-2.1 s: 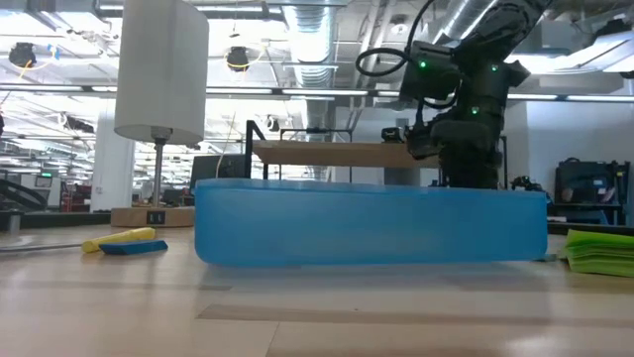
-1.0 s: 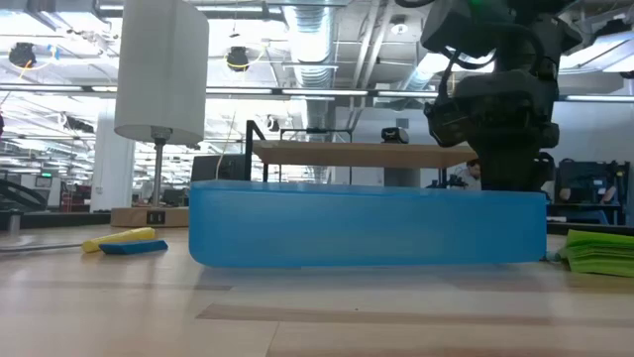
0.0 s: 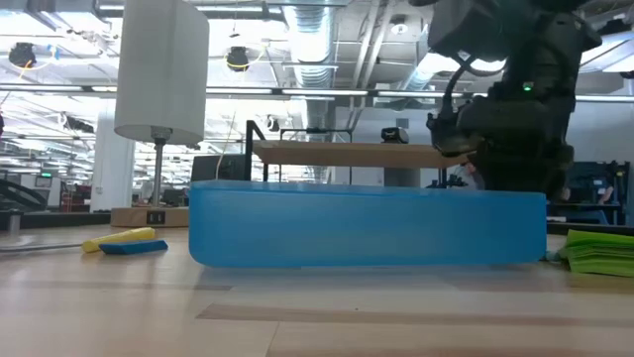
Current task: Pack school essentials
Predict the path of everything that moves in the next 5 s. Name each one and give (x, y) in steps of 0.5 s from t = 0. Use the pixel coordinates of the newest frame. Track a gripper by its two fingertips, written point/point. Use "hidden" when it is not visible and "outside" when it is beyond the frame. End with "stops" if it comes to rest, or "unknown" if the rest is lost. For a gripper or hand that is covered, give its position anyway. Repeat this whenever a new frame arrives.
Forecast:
mint green pencil: (551, 257) (551, 257) (550, 255) (549, 253) (549, 251) (552, 247) (555, 244) (550, 244) (549, 245) hidden hidden
robot's right gripper: (499, 257)/(511, 260) (495, 262)/(507, 263) (506, 274)/(514, 275) (504, 267)/(505, 267) (503, 262)/(503, 262) (512, 238)/(512, 238) (517, 237)/(517, 237) (516, 204)/(527, 207) (551, 245)/(558, 241) (555, 262)/(562, 261) (546, 260)/(549, 260)

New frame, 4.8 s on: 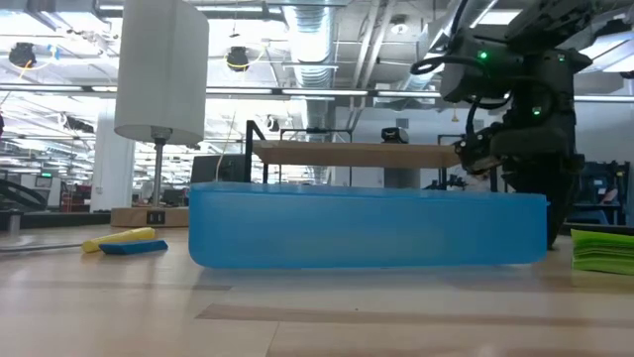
robot's left gripper: outside outside outside outside outside outside outside outside outside (175, 27)/outside (136, 155)/(158, 141)
robot's right gripper: (545, 260)/(549, 261) (554, 255)/(554, 255) (549, 222)/(549, 222) (545, 231)/(558, 234) (558, 264)/(575, 263) (567, 263)/(570, 263) (566, 245)/(566, 245) (555, 225)/(555, 225) (543, 209)/(544, 209) (517, 200)/(526, 204) (511, 198)/(518, 202)

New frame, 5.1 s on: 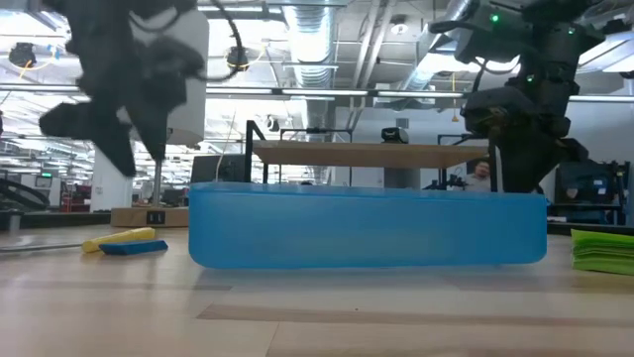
yellow highlighter: (119, 239) (121, 239) (114, 239) (108, 238) (112, 228) (148, 188) (209, 157) (271, 143) (308, 135) hidden hidden
gray pencil: (38, 248) (38, 248) (30, 248) (13, 245) (5, 244) stops
robot's left gripper: (134, 176)/(159, 163) (124, 252)/(162, 246) (123, 251)/(151, 250) (136, 249)/(139, 249) (146, 233)/(148, 233) (154, 196)/(155, 196) (258, 120)/(258, 119) (349, 112)/(350, 111) (330, 138)/(336, 130) (332, 105)/(340, 88) outside
robot's right gripper: (509, 198)/(517, 201) (508, 197)/(513, 200) (498, 197)/(502, 200) (483, 195)/(488, 198) (480, 195)/(485, 199) (478, 195)/(483, 199) (472, 194)/(478, 197) (456, 170)/(461, 174) (462, 144)/(467, 150) (486, 147)/(490, 153) (597, 161)/(574, 172)

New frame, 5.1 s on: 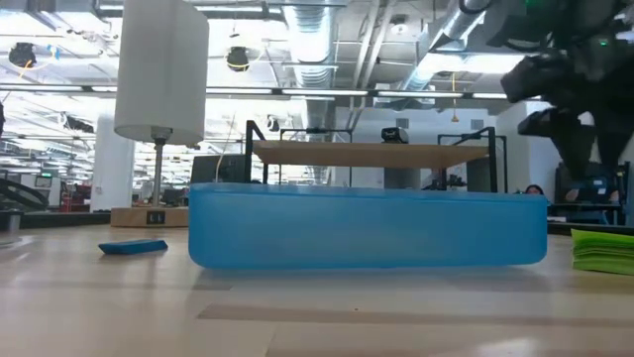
robot's right gripper: (619, 168)/(584, 178) outside/(612, 241) outside/(618, 253) (607, 252)/(587, 251) (582, 251)/(575, 251) (541, 236)/(541, 236) (541, 197)/(538, 198) outside outside outside outside

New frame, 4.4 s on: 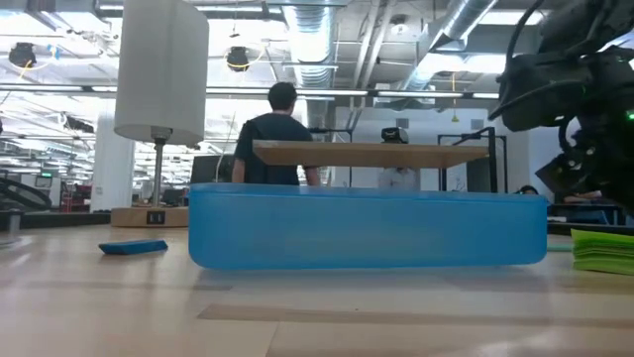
robot's right gripper: outside outside outside outside outside outside (588, 219)/(586, 222) (628, 230)/(628, 236) (627, 257)/(631, 260) stops

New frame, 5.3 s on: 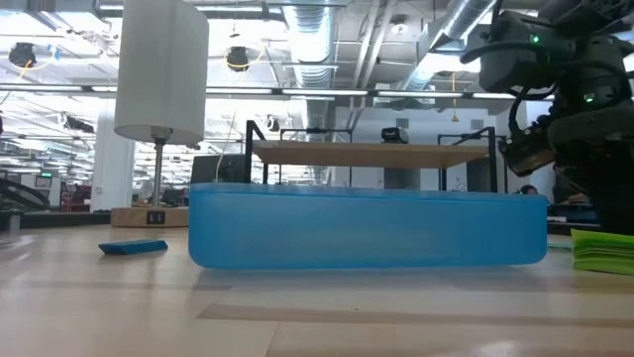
mint green pencil: (565, 246) (565, 246) (565, 246) (565, 246) (565, 247) (565, 247) (561, 240) (536, 212) (468, 170) (372, 131) (356, 169)
robot's right gripper: (617, 251)/(617, 251) (623, 246)/(623, 246) (609, 230)/(610, 231) (623, 269)/(620, 265) (620, 272)/(621, 272) (607, 256)/(608, 256) (596, 243)/(597, 243) (570, 216)/(571, 217) (525, 182)/(525, 182) (434, 149)/(434, 149) (454, 207)/(454, 207)

